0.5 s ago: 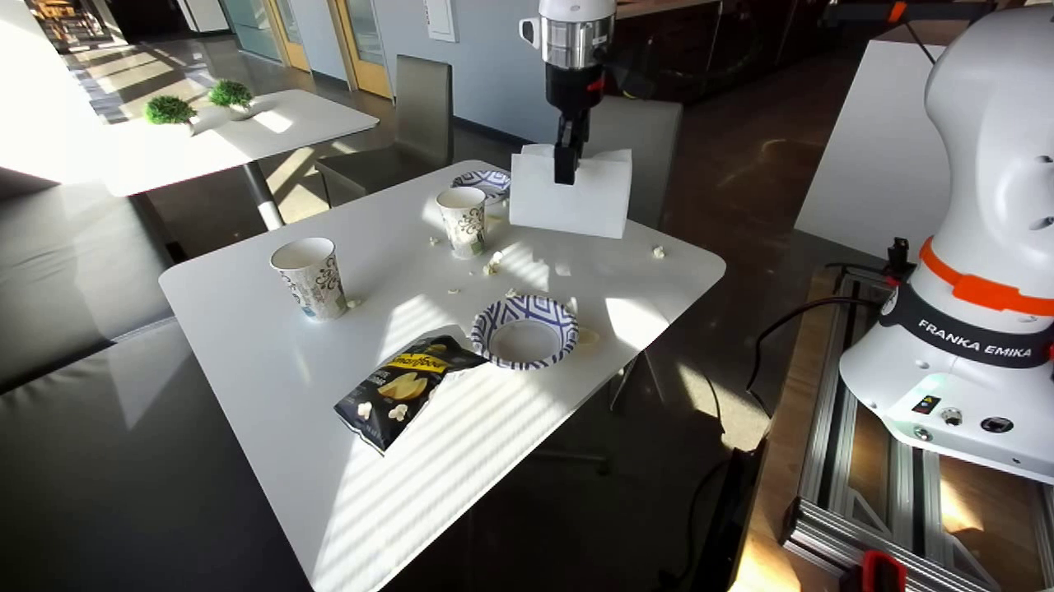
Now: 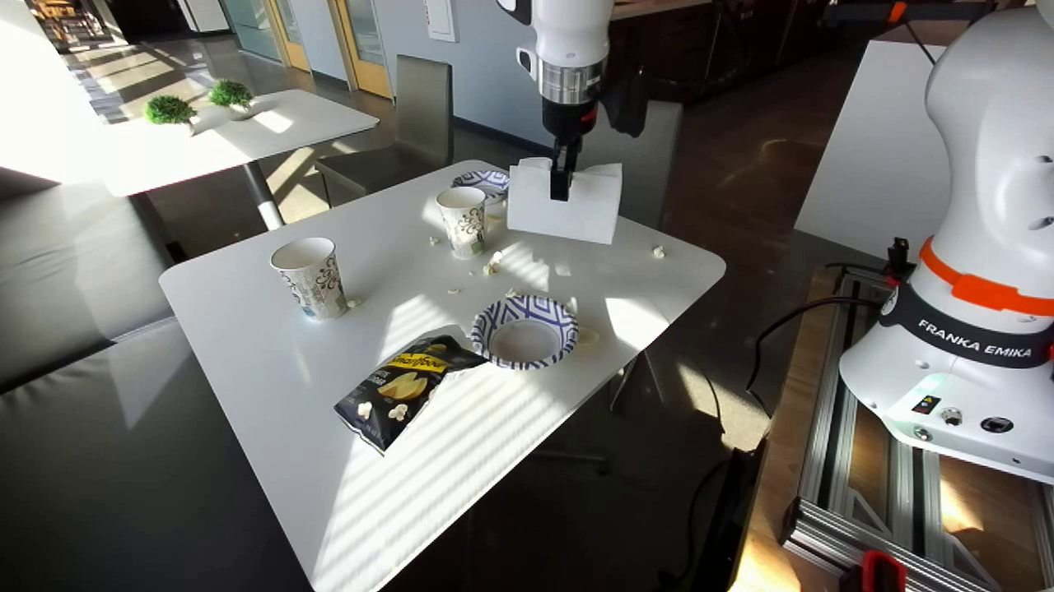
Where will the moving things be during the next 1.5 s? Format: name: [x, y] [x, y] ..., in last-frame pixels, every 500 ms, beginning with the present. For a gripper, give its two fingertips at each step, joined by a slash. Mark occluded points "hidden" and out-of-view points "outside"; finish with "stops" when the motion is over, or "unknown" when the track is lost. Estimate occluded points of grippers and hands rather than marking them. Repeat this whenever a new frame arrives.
white paper napkin: [563, 202] [560, 232] [558, 237] [557, 240]
gripper: [567, 191]/[567, 191] [564, 220]/[564, 220] [569, 228]/[565, 238] [570, 183]/[559, 209]

